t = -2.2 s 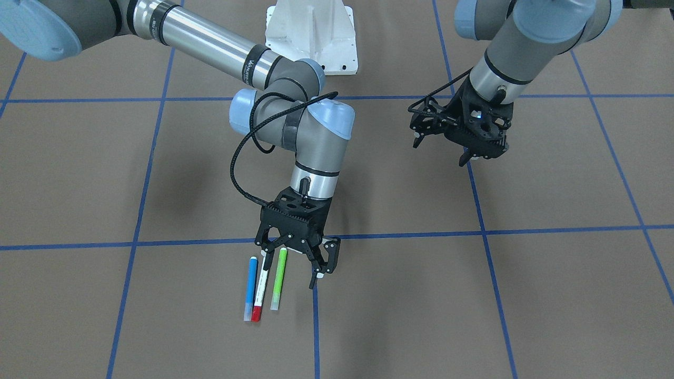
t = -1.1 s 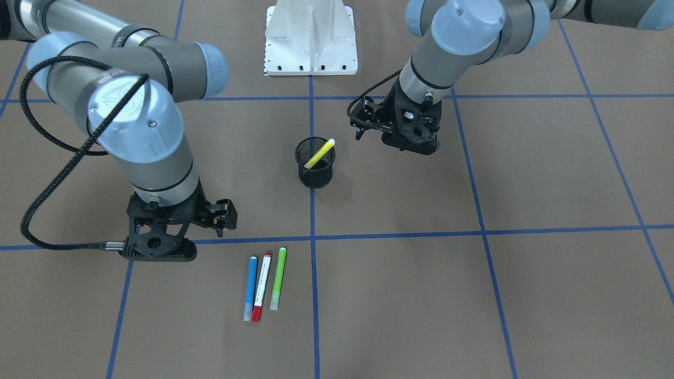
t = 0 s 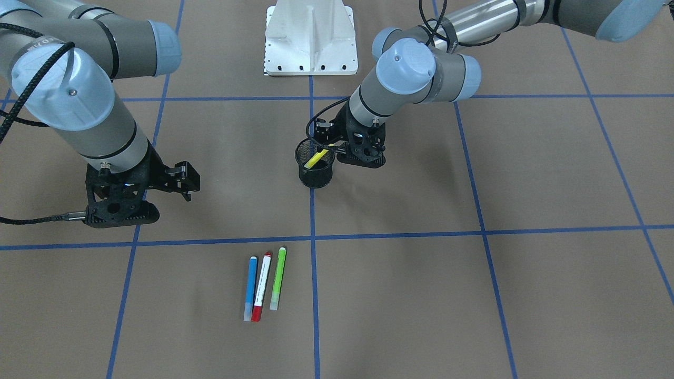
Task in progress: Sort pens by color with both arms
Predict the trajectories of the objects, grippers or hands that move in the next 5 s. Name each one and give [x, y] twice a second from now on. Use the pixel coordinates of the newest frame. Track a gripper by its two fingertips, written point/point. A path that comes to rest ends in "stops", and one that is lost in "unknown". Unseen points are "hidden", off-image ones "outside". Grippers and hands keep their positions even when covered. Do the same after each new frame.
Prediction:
yellow marker pen: [317, 157] [317, 157] [317, 157] [317, 157] [319, 156] [324, 154] [329, 151] [336, 161] [348, 197] [360, 234] [342, 255]
robot's left gripper: [339, 153]/[318, 149] [336, 150]/[321, 147] [336, 149]/[322, 147] [334, 148]/[323, 146] [333, 144]/[326, 143] [331, 140]/[324, 138] [339, 136]/[332, 134] [361, 135]/[353, 133] [370, 160]/[362, 158] [380, 209]/[372, 208] [354, 244]/[346, 243]

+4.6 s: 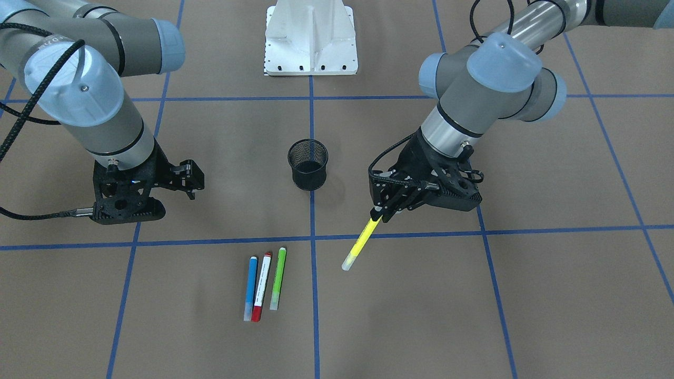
yellow marker pen: [362, 241] [337, 258] [312, 275] [297, 282] [293, 280] stops
robot's left gripper: [381, 219]/[373, 217] [343, 247]/[336, 247] [312, 258]/[305, 258] [312, 259]/[304, 258] [327, 255]/[293, 253] [356, 247]/[315, 245] [468, 215]/[420, 209] [640, 202]/[584, 189] outside outside outside
robot's right gripper: [191, 196]/[141, 200] [191, 196]/[141, 201] [191, 196]/[141, 201] [191, 196]/[141, 201] [191, 196]/[141, 201] [174, 203]/[123, 209] [92, 203]/[36, 212] outside outside outside outside

